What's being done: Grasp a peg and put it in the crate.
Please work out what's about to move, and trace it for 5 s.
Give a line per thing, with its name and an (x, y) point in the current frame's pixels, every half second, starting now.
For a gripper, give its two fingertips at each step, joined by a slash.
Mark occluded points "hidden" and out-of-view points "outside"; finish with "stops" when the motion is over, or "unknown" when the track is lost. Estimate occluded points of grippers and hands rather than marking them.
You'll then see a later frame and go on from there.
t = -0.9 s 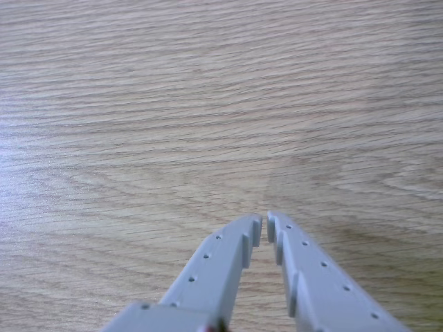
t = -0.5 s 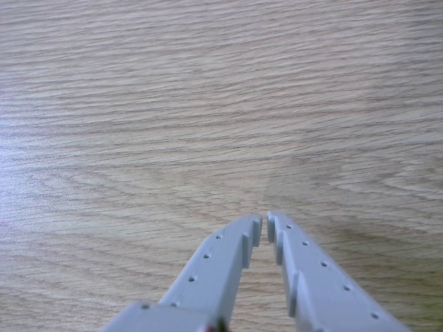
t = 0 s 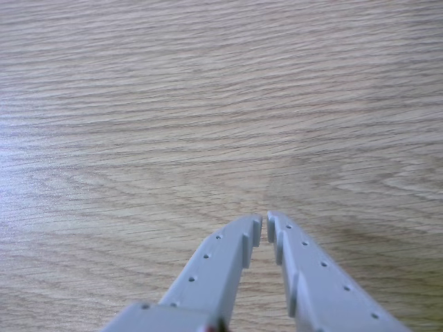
blue clothes peg: hidden hidden hidden hidden (410, 75) (346, 190) (298, 204) (258, 185) (243, 190) (225, 199) (256, 199)
grey robot gripper: (260, 216)/(271, 213) (260, 216)/(271, 213) (260, 216)/(271, 213) (260, 217)/(271, 214) (260, 218)/(272, 215) (259, 219)/(271, 217) (239, 215)/(271, 216) (216, 212)/(271, 213) (208, 212)/(271, 214) (192, 212)/(271, 213) (237, 214)/(273, 213)

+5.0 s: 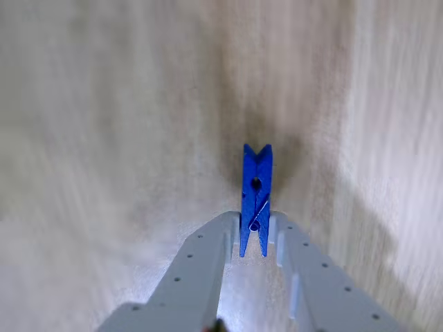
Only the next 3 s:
blue clothes peg: (256, 199) (256, 198) (255, 197) (254, 198) (256, 193) (267, 168) (276, 147)
grey robot gripper: (237, 214)/(273, 213) (236, 214)/(273, 213) (235, 213)/(271, 213) (235, 213)/(271, 213) (236, 213)/(271, 212) (248, 214)/(270, 213) (258, 215)/(270, 213)

